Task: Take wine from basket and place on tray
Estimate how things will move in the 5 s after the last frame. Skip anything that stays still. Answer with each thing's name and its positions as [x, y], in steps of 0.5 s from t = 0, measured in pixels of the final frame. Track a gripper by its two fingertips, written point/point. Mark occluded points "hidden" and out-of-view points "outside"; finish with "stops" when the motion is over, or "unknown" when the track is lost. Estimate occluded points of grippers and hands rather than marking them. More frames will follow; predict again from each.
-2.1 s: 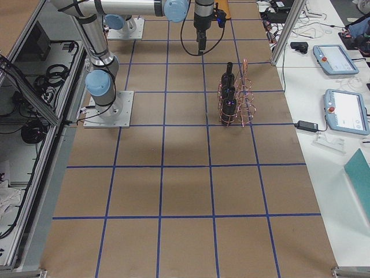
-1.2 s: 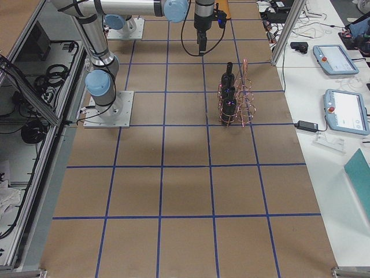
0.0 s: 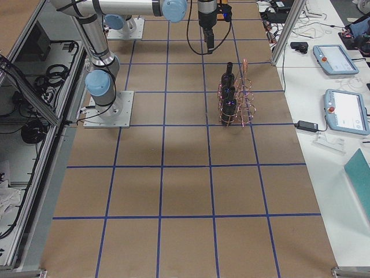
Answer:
dark wine bottle: [229, 96] [229, 96] [229, 96] [229, 96] [229, 96] [229, 96] [229, 96] [229, 96] [229, 96] [228, 91] [227, 85]
robot's right gripper: [209, 43]/[212, 55] [217, 59]/[223, 70] [225, 67]/[230, 78] [226, 71]/[231, 82] [226, 75]/[230, 85] [226, 77]/[230, 86] [227, 78]/[230, 85] [228, 79]/[229, 84] [228, 79]/[229, 83] [229, 77]/[231, 81] [230, 70]/[232, 74]

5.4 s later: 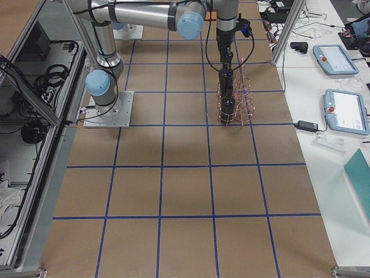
dark wine bottle: [226, 81] [221, 74] [215, 68] [210, 61] [207, 55] [203, 49] [200, 44] [197, 44] [195, 45] stops
robot's right gripper: [223, 62]/[225, 66] [214, 53]/[216, 57] [210, 47]/[212, 51] [207, 40]/[208, 44] [203, 31]/[204, 35] [197, 25]/[197, 28] [198, 26]/[198, 30] [194, 28]/[194, 31] [192, 27]/[192, 32] [195, 19]/[194, 29] [206, 25]/[206, 36]

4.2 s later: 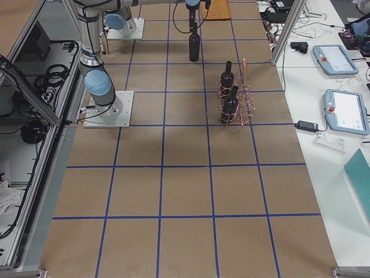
robot's left gripper: outside outside outside [189, 9]/[191, 17] [192, 15]/[194, 23] [197, 20]/[199, 28] [198, 25]/[200, 33] [197, 26]/[199, 33] [196, 28]/[198, 34] [196, 29]/[197, 34] [196, 32]/[196, 35]
robot's right gripper: [192, 24]/[192, 32] [198, 20]/[197, 30] [209, 28]/[210, 39] [212, 33]/[213, 44] [210, 36]/[211, 47] [207, 36]/[209, 47] [206, 34]/[208, 45] [204, 34]/[208, 45] stops

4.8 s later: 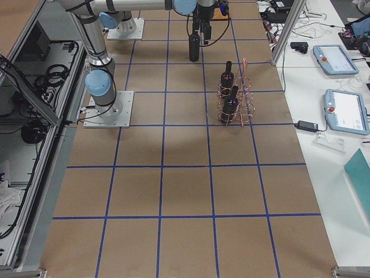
dark wine bottle: [194, 46] [197, 37] [200, 29] [203, 21] [208, 13] [213, 5] [214, 4] stops
robot's left gripper: [196, 31]/[197, 35] [196, 31]/[196, 34] [200, 23]/[200, 26] [204, 1]/[204, 3] outside outside outside outside stops

